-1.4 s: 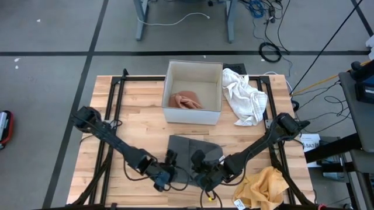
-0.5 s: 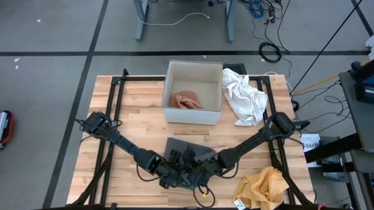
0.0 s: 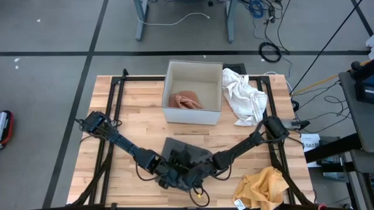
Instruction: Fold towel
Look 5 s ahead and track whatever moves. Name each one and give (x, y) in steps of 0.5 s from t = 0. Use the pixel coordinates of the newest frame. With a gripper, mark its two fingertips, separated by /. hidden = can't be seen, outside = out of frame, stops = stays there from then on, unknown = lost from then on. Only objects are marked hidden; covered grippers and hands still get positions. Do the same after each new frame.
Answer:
robot's left gripper: (182, 166)/(179, 173) (167, 155)/(165, 163) (163, 156)/(161, 164) (174, 153)/(172, 161) stops
robot's right gripper: (177, 171)/(177, 171) (180, 171)/(180, 171) (183, 172)/(183, 172) (186, 174)/(186, 174) (178, 170)/(178, 170) (177, 170)/(176, 169) (180, 171)/(177, 164) (206, 180)/(203, 173) (212, 180)/(210, 174) (207, 164)/(206, 161) (209, 167)/(207, 164)

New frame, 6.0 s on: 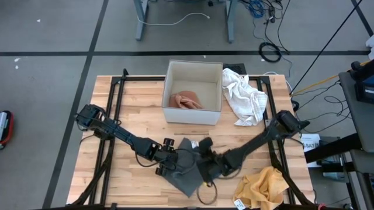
dark gray towel: (186, 167) (187, 161) (187, 159) (186, 159) (186, 159) (187, 159) (188, 159) (189, 160) stops
robot's right gripper: (199, 151)/(199, 151) (192, 143)/(192, 141) (186, 138)/(186, 132) (184, 135)/(184, 129) (189, 162)/(189, 154) (181, 175)/(181, 167) (177, 176)/(177, 169) (181, 173)/(180, 169) (181, 180)/(181, 180) (184, 182)/(183, 176) (187, 179)/(186, 174)

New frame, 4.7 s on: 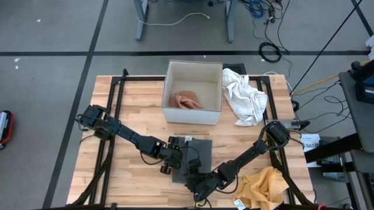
robot's left gripper: (180, 153)/(178, 161) (180, 154)/(178, 161) (181, 155)/(179, 162) (181, 154)/(179, 162) (179, 151)/(177, 159) (186, 163)/(184, 171) (192, 170)/(189, 179) (190, 170)/(188, 177) (191, 168)/(189, 176) (191, 168)/(189, 176) (188, 158)/(186, 166)
robot's right gripper: (185, 184)/(183, 175) (184, 178)/(183, 178) (180, 181)/(180, 181) (182, 191)/(179, 183) (194, 197)/(190, 187) (201, 206)/(198, 196) (196, 202)/(193, 192) (199, 202)/(195, 194) (199, 192)/(196, 184) (194, 179)/(194, 179) (200, 179)/(200, 179)

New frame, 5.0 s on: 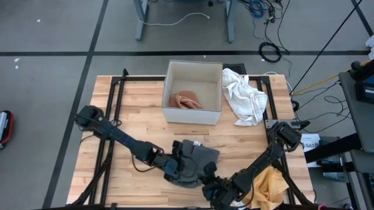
dark gray towel: (195, 163) (195, 160) (196, 156) (196, 151) (191, 137) (188, 120) (192, 92) (196, 83) (196, 79) (195, 87) (195, 96)
robot's left gripper: (188, 158)/(186, 166) (186, 170)/(182, 182) (188, 169)/(186, 182) (187, 163)/(187, 169) (186, 150)/(186, 151) (185, 113)/(185, 114) (185, 74)/(185, 74) (186, 67)/(186, 67) (184, 63)/(184, 64) (186, 77)/(186, 79) (186, 92)/(186, 94)
robot's right gripper: (200, 179)/(200, 179) (198, 173)/(198, 173) (195, 168)/(195, 168) (194, 166)/(194, 166) (197, 158)/(197, 158) (202, 124)/(202, 123) (205, 85)/(205, 85) (205, 71)/(205, 71) (204, 66)/(204, 66) (208, 81)/(208, 80) (208, 92)/(207, 86)

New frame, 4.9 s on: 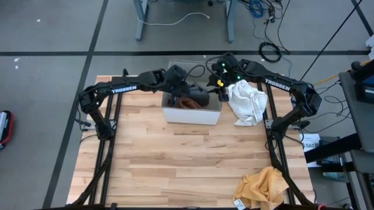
dark gray towel: (195, 94) (194, 101) (193, 103) (192, 104) (191, 104) (191, 104) (191, 104) (191, 104) (190, 102) (188, 99) (188, 98)
rust pink towel: (186, 101) (186, 108) (186, 109) (186, 109) hidden hidden hidden hidden hidden hidden hidden
robot's left gripper: (186, 89)/(185, 91) (190, 97)/(189, 99) (187, 97)/(185, 103) (186, 96)/(184, 103) (187, 89)/(185, 97) (188, 108)/(185, 115) (189, 136)/(185, 143) (189, 146)/(186, 153) (189, 139)/(188, 145) (188, 125)/(188, 132) (190, 134)/(189, 141)
robot's right gripper: (208, 92)/(207, 86) (207, 92)/(206, 86) (206, 90)/(205, 84) (204, 95)/(203, 89) (204, 95)/(203, 90) (213, 96)/(212, 90) (230, 116)/(229, 111) (231, 125)/(229, 119) (220, 136)/(218, 131) (215, 127)/(215, 121) (216, 131)/(216, 126)

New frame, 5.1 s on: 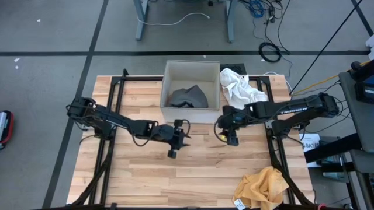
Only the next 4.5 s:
white towel: (244, 97) (244, 97) (244, 97) (244, 97) (243, 98) (241, 101) (238, 112) (238, 122) (238, 132) (237, 137)
robot's left gripper: (191, 137)/(190, 144) (191, 147)/(189, 154) (192, 149)/(190, 156) (191, 149)/(190, 156) (191, 149)/(189, 156) (190, 149)/(189, 156) (191, 147)/(189, 153) (197, 148)/(195, 155) (205, 141)/(205, 147) (206, 143)/(205, 149)
robot's right gripper: (219, 134)/(219, 128) (235, 139)/(236, 134) (235, 130)/(236, 124) (236, 122)/(239, 118) (237, 125)/(238, 125) (227, 142)/(227, 142) (227, 156)/(227, 156) (234, 180)/(234, 180) (242, 191)/(242, 191) (246, 197)/(246, 197)

